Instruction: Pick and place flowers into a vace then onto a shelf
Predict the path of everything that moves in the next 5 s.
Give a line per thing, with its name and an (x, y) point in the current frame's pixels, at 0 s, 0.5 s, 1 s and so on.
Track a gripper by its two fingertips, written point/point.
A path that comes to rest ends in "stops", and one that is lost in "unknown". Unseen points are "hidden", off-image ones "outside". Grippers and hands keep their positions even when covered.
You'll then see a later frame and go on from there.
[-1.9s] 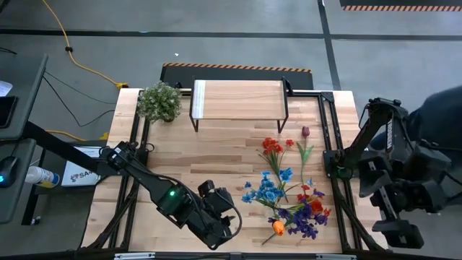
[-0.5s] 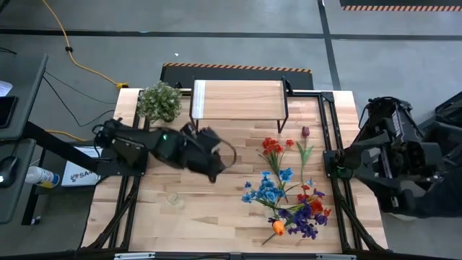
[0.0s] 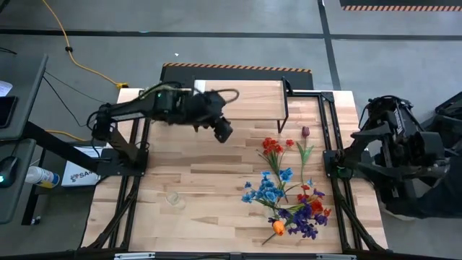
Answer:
robot's left gripper: (222, 114)/(231, 124) (236, 127)/(241, 135) (236, 137)/(237, 147) (236, 141)/(235, 151) (239, 139)/(236, 150) (251, 144)/(247, 156) (261, 153)/(257, 164) (264, 156)/(260, 167) (269, 158)/(263, 169) (252, 146)/(249, 157) (250, 145)/(248, 156)
robot's right gripper: (352, 162)/(348, 135) (348, 158)/(345, 133) (348, 158)/(345, 132) (348, 158)/(345, 132) (348, 158)/(345, 132) (349, 156)/(346, 130) (350, 144)/(347, 120) (350, 143)/(347, 120) (350, 143)/(347, 120) (340, 134)/(342, 114) (338, 115)/(343, 98)

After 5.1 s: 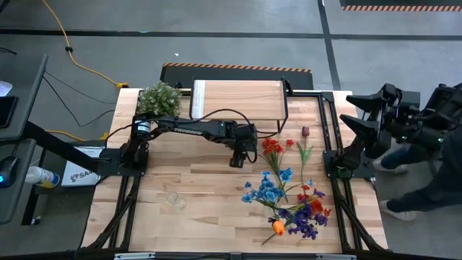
robot's left gripper: (248, 144)/(246, 155) (229, 147)/(232, 157) (225, 158)/(230, 168) (221, 171)/(227, 181) (227, 178)/(235, 187) (222, 194)/(230, 203) (227, 207)/(235, 217) (235, 219)/(242, 229) (239, 225)/(245, 237) (245, 225)/(250, 237) (247, 227)/(251, 240)
robot's right gripper: (338, 115)/(343, 98) (338, 117)/(343, 99) (338, 117)/(342, 99) (338, 115)/(344, 96) (345, 96)/(349, 79) (345, 91)/(351, 74) (346, 86)/(351, 69) (346, 82)/(350, 67) (339, 91)/(342, 77) (336, 98)/(338, 84) (336, 99)/(337, 86)

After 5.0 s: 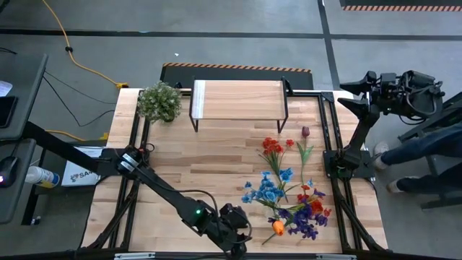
robot's left gripper: (247, 227)/(251, 240) (249, 232)/(254, 243) (242, 237)/(248, 247) (240, 236)/(247, 246) (235, 233)/(243, 242) (230, 224)/(239, 232) (228, 221)/(237, 229) stops
robot's right gripper: (336, 99)/(337, 86) (333, 106)/(334, 92) (335, 119)/(335, 107) (336, 159)/(335, 148) (328, 186)/(327, 176) (320, 200)/(317, 190) (318, 196)/(316, 185) (326, 209)/(324, 197) (317, 220)/(314, 207) (307, 221)/(304, 208) (305, 221)/(302, 208)

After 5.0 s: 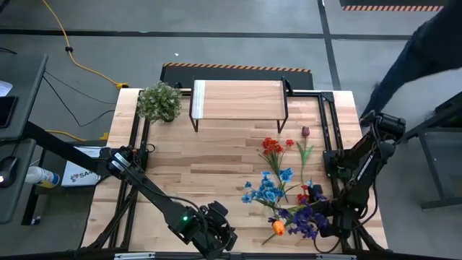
red flower bunch with green stem: (308, 211) (308, 211) (308, 211) (308, 211) (308, 210) (310, 207) (314, 203) (316, 202) (322, 204) (331, 208) (341, 212)
robot's right gripper: (305, 221)/(302, 208) (303, 219)/(300, 207) (303, 219)/(300, 206) (302, 217)/(299, 204) (304, 217)/(302, 206) (309, 217)/(308, 212) (315, 211)/(315, 210) (312, 211)/(312, 210) (321, 206)/(321, 206) (330, 208)/(330, 208) (339, 210)/(339, 210)

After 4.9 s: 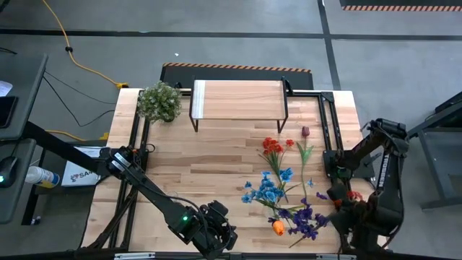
red flower bunch with green stem: (339, 212) (348, 215) (356, 218) (360, 219) (358, 221) (360, 231) (363, 239) (353, 226) (343, 212) (319, 182) (287, 142)
robot's left gripper: (227, 220)/(236, 228) (227, 220)/(236, 229) (227, 220)/(236, 229) (227, 221)/(236, 229) (228, 222)/(237, 230) (228, 222)/(237, 230) (228, 222)/(237, 231) (227, 224)/(236, 232) (229, 222)/(236, 232) (222, 212)/(228, 223) (214, 192)/(217, 205)
robot's right gripper: (338, 210)/(338, 210) (349, 213)/(349, 213) (358, 220)/(358, 220) (371, 225)/(371, 225) (365, 229)/(365, 229) (357, 241)/(357, 241) outside outside (344, 232)/(344, 232) (307, 183)/(307, 183) (284, 142)/(284, 142)

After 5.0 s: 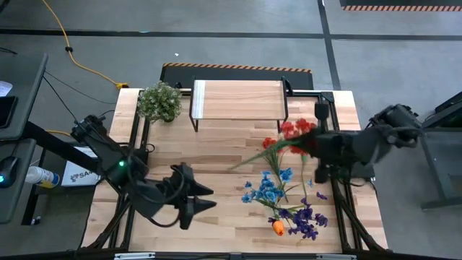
red flower bunch with green stem: (287, 142) (274, 122) (266, 125) (251, 138) (245, 146) (242, 147) (242, 147) (241, 148) (241, 149) (236, 146) (230, 140)
robot's left gripper: (214, 192)/(217, 205) (197, 172)/(198, 183) (191, 164)/(191, 174) (192, 168)/(194, 178) (198, 168)/(203, 175) (211, 169)/(217, 174) (212, 176)/(219, 182) (213, 177)/(219, 182) (216, 179)/(217, 180) (216, 179)/(217, 180) (214, 175)/(215, 176)
robot's right gripper: (284, 142)/(284, 142) (280, 118)/(280, 118) (266, 118)/(266, 118) (249, 134)/(249, 134) (239, 142)/(239, 142) (236, 144)/(236, 144) (236, 144)/(236, 144) (235, 146)/(235, 146) (235, 146)/(235, 146) (235, 147)/(234, 147) (236, 151)/(233, 149)

